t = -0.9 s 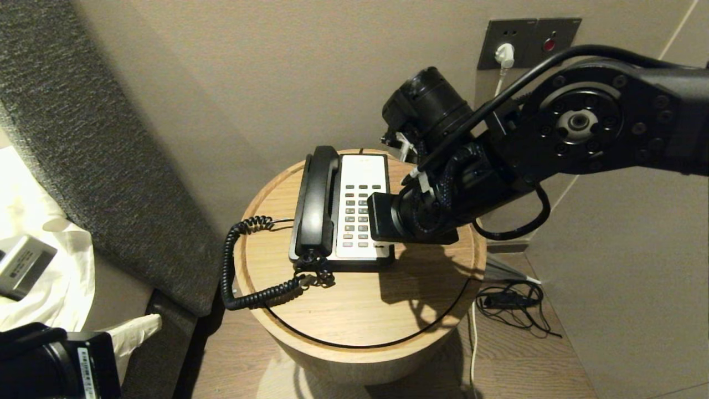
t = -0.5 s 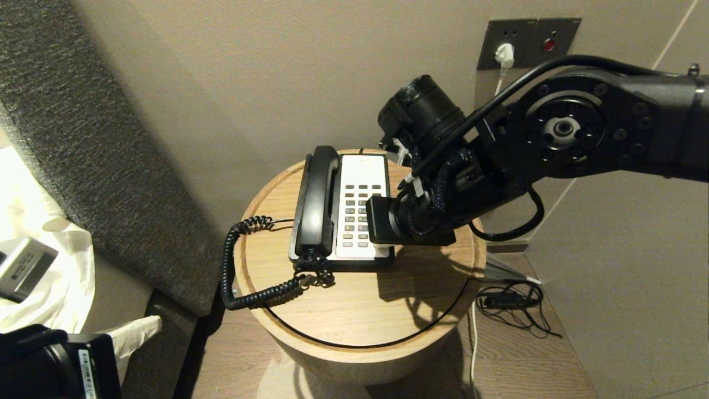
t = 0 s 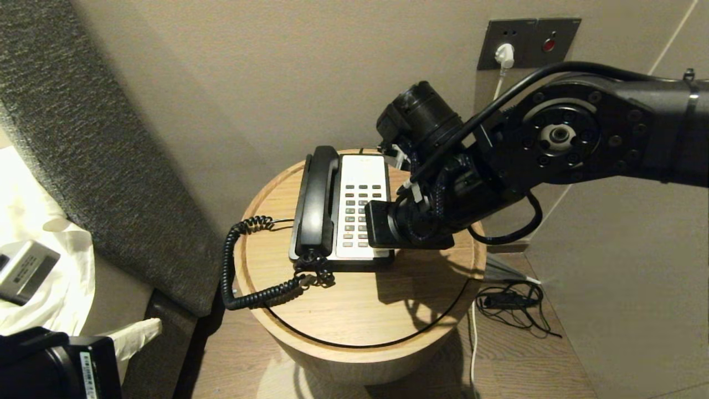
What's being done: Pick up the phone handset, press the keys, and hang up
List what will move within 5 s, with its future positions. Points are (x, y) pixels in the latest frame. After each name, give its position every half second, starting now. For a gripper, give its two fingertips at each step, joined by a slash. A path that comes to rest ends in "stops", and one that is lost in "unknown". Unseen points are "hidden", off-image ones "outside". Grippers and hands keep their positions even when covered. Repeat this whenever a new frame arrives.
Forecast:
robot's left gripper: (153, 322)/(156, 322) (151, 319)/(153, 319) (105, 325)/(108, 324) outside outside outside outside outside outside stops
robot's right gripper: (379, 245)/(380, 245) (392, 228)/(394, 229) (520, 202)/(522, 203) outside outside outside outside outside outside stops

